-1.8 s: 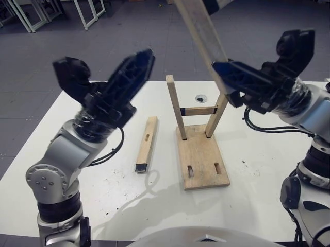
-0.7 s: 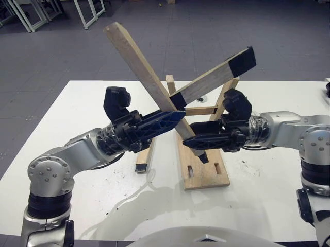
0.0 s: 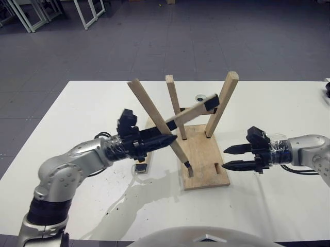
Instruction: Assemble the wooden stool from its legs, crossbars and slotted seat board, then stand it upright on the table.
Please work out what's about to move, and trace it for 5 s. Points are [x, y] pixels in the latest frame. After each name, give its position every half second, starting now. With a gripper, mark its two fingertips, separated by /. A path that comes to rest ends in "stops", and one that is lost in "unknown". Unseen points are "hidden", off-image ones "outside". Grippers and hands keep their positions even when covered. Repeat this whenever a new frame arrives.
slotted wooden seat board: [202, 156] [203, 157] [197, 145] [191, 135] [186, 129] [184, 127] stops
wooden stool leg: [160, 122] [176, 143] [177, 135] [177, 129] [174, 123] [173, 120] stops
wooden stool leg: [147, 144] [147, 144] [147, 144] [147, 144] [147, 144] [147, 144] [147, 144] [147, 144] [148, 104] [149, 64] [188, 56]
wooden stool leg: [176, 108] [175, 109] [168, 99] [161, 91] [156, 87] stops
wooden stool leg: [221, 105] [219, 105] [210, 96] [201, 87] [195, 81] [192, 78] stops
black-tipped wooden crossbar: [193, 113] [205, 137] [205, 132] [203, 126] [199, 120] [197, 117] stops
black-tipped wooden crossbar: [199, 111] [197, 111] [190, 102] [183, 94] [176, 88] [174, 86] stops
left gripper: [177, 136]/[169, 126] [189, 155]/[180, 145] [188, 149]/[179, 138] [186, 142]/[178, 131] [182, 136]/[173, 126] [151, 144]/[139, 133] [149, 146]/[134, 145] [156, 156]/[140, 153] [148, 127]/[134, 122] [140, 98]/[128, 91] [164, 94]/[151, 83]
right gripper: [221, 166]/[223, 151] [223, 172]/[226, 158] [220, 170]/[224, 157] [218, 169]/[223, 157] [220, 170]/[225, 158] [219, 168]/[224, 156] [217, 168]/[223, 156] [217, 165]/[223, 154] [203, 117]/[211, 111] [189, 69]/[199, 68] [178, 88]/[183, 85]

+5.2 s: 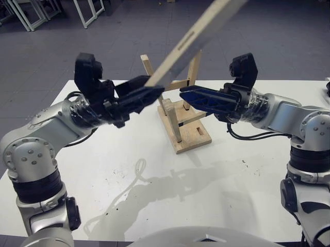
slotted wooden seat board: [184, 127] [184, 127] [184, 127] [184, 127] [168, 130] [166, 131] [167, 127] [167, 123] [169, 122] [170, 122] [171, 120]
wooden stool leg: [173, 120] [173, 120] [173, 120] [173, 120] [137, 119] [131, 117] [134, 112] [137, 106] [139, 105] [141, 105] [141, 102]
wooden stool leg: [192, 47] [219, 66] [219, 58] [249, 102] [211, 114] [194, 118] [191, 115] [188, 113] [185, 113] [186, 114] [184, 112]
wooden stool leg: [154, 86] [154, 86] [154, 86] [154, 86] [154, 83] [155, 82] [158, 80] [161, 77] [163, 76] [165, 77] [166, 74]
wooden stool leg: [192, 78] [192, 78] [192, 78] [192, 78] [193, 86] [192, 88] [194, 86] [196, 83] [197, 83] [198, 84] [200, 81]
black-tipped wooden crossbar: [197, 117] [197, 117] [197, 117] [197, 117] [163, 125] [158, 125] [159, 119] [161, 114] [162, 112] stops
black-tipped wooden crossbar: [174, 86] [174, 86] [174, 86] [174, 86] [173, 89] [173, 89] [175, 86] [177, 83] [180, 83] [181, 83] [182, 81]
left gripper: [165, 88]/[151, 76] [175, 120]/[164, 104] [175, 108]/[169, 92] [131, 97]/[117, 92] [126, 112]/[112, 103] [123, 119]/[110, 115] [115, 79]/[97, 73] [106, 40]/[84, 31] [170, 77]/[152, 67] [177, 104]/[165, 87] [170, 84]/[152, 69]
right gripper: [179, 94]/[180, 89] [184, 99]/[194, 87] [183, 89]/[192, 83] [227, 122]/[236, 113] [195, 129]/[203, 122] [178, 135]/[187, 126] [177, 132]/[185, 122] [176, 128]/[183, 119] stops

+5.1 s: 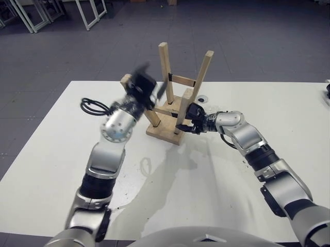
slotted wooden seat board: [171, 120] [177, 118] [177, 118] [177, 118] [177, 119] [178, 121] [179, 122] [179, 125] [179, 129] [180, 131] [180, 132]
wooden stool leg: [141, 101] [145, 95] [145, 95] [145, 95] [145, 93] [144, 89] [144, 90] [145, 91] [146, 92] stops
wooden stool leg: [184, 111] [186, 109] [186, 109] [186, 109] [178, 110] [164, 112] [163, 113] [158, 116] [153, 120] stops
wooden stool leg: [167, 74] [174, 70] [174, 70] [174, 70] [180, 72] [190, 75] [191, 75] [194, 79] [198, 83] stops
wooden stool leg: [201, 81] [207, 79] [207, 79] [207, 79] [209, 84] [212, 92] [213, 94] [212, 99] [212, 107] stops
black-tipped wooden crossbar: [163, 111] [165, 107] [165, 107] [165, 107] [161, 104] [154, 101] [153, 102] [152, 103] [150, 104] hidden hidden
black-tipped wooden crossbar: [183, 81] [189, 78] [189, 78] [189, 78] [193, 81] [199, 86] [200, 88] [201, 93] [203, 99] stops
left gripper: [168, 78]/[148, 63] [154, 36]/[126, 23] [133, 40]/[105, 29] [112, 43]/[84, 35] [139, 76]/[117, 64] [166, 110]/[150, 93] [173, 117]/[161, 105] [167, 121]/[157, 111] [159, 125]/[151, 116] stops
right gripper: [175, 126]/[183, 116] [186, 135]/[193, 123] [176, 97]/[186, 84] [165, 58]/[178, 44] [179, 65]/[192, 50] [175, 103]/[183, 84] [207, 100]/[214, 87] [210, 104]/[215, 91] [204, 112]/[206, 97] [205, 115]/[208, 100] [207, 118]/[213, 102]

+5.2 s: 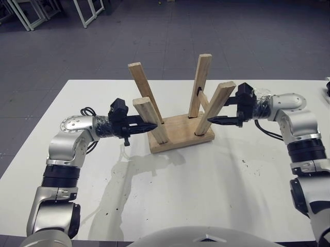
slotted wooden seat board: [180, 132] [183, 153] [185, 152] [187, 151] [187, 151] [187, 151] [179, 113] [176, 91] [176, 81] stops
wooden stool leg: [147, 93] [154, 105] [165, 117] [174, 126] [174, 126] [174, 126] hidden hidden hidden hidden hidden
wooden stool leg: [152, 120] [144, 112] [158, 107] [169, 103] [169, 103] [169, 103] [154, 125] [148, 130] [149, 123] stops
wooden stool leg: [200, 86] [208, 105] hidden hidden hidden hidden hidden hidden [195, 89] [195, 91] [195, 92]
wooden stool leg: [213, 109] [225, 112] [225, 114] [225, 115] [225, 115] [225, 115] [213, 124] [208, 124] [206, 116] stops
black-tipped wooden crossbar: [204, 101] [213, 113] hidden hidden hidden hidden hidden hidden hidden hidden hidden
left gripper: [157, 126]/[150, 118] [151, 115]/[142, 107] [136, 102]/[130, 98] [129, 115]/[126, 112] [143, 157]/[141, 142] [158, 151]/[153, 135] [149, 109]/[140, 107] [125, 81]/[119, 88] [91, 64]/[92, 76] [110, 85]/[98, 91] [130, 106]/[109, 105]
right gripper: [207, 119]/[216, 102] [220, 116]/[227, 107] [233, 107]/[237, 98] [250, 104]/[250, 96] [235, 176]/[236, 157] [215, 171]/[221, 154] [221, 118]/[226, 116] [228, 87]/[232, 93] [237, 70]/[238, 80] [229, 90]/[239, 92] [220, 110]/[236, 107]

